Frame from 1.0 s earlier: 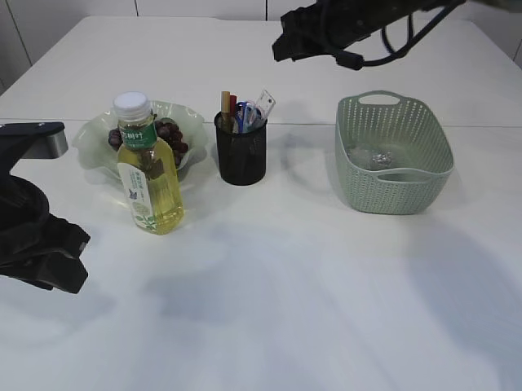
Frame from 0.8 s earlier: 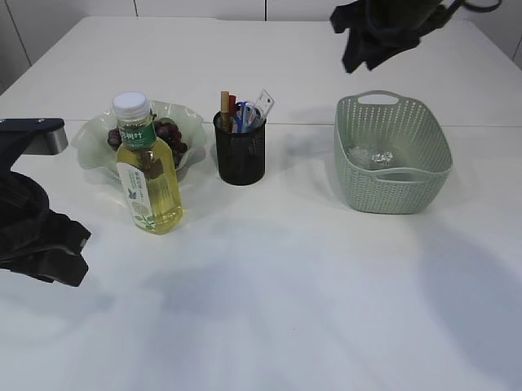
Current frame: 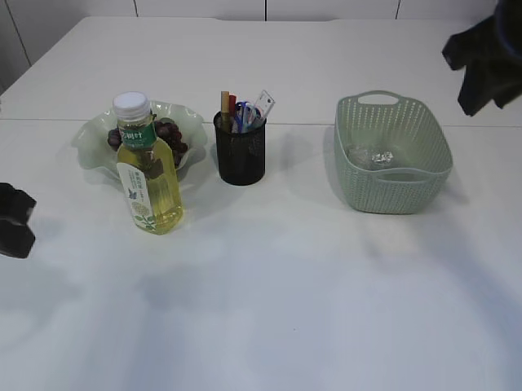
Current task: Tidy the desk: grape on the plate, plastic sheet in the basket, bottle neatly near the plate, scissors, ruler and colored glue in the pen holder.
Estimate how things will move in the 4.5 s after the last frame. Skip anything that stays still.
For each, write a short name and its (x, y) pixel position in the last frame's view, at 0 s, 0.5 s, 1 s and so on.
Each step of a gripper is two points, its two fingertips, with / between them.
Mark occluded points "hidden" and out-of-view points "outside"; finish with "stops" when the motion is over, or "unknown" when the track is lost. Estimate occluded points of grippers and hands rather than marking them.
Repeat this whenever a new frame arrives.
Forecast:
robot's left gripper: outside/(26, 247) outside outside stops
robot's right gripper: (472, 105)/(500, 98) outside outside stops

